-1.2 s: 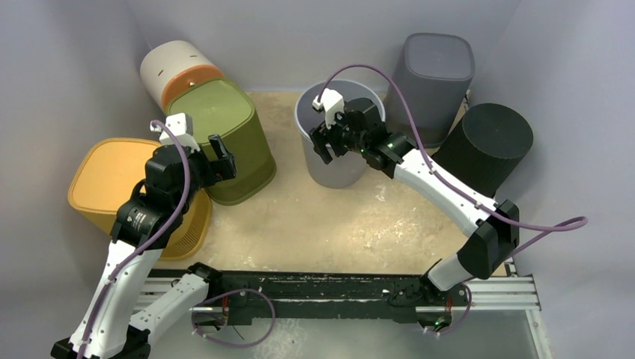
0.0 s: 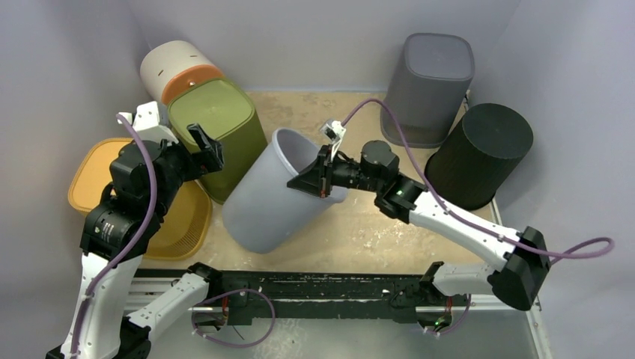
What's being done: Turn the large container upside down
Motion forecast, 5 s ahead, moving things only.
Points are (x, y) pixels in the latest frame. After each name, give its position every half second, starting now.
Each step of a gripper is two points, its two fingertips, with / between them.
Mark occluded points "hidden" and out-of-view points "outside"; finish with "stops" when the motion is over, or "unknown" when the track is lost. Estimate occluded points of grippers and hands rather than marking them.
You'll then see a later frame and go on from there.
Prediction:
large light gray round bucket: (281, 191) (273, 198) (266, 205) (271, 196) (280, 195) (260, 210) (263, 205) (287, 175) (308, 175) (303, 178) (303, 178)
robot's right gripper: (288, 182)/(288, 181) (282, 190)/(282, 189) (289, 192)/(290, 192) (316, 181)/(316, 181) (315, 182)/(315, 182) (294, 186)/(294, 186) (302, 181)/(302, 181) (335, 167)/(335, 167) (344, 185)/(344, 187) (345, 180)/(345, 182) (348, 119)/(346, 118)

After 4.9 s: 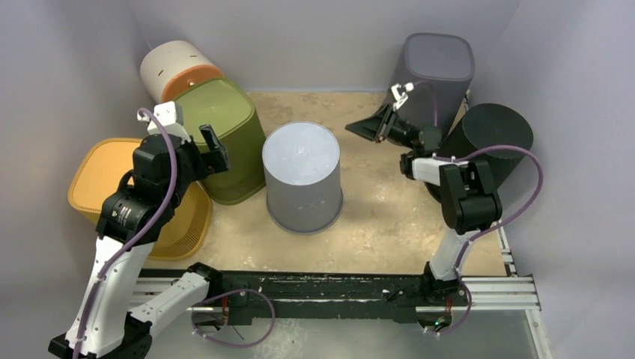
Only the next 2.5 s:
robot's left gripper: (188, 155)/(225, 147) (193, 151)/(230, 143) (201, 151)/(236, 144) (198, 150)/(233, 144) (199, 134)/(235, 131) (197, 127)/(234, 125)
robot's right gripper: (347, 126)/(346, 126) (329, 68)/(347, 58) (346, 120)/(376, 112) (355, 120)/(387, 112) stops

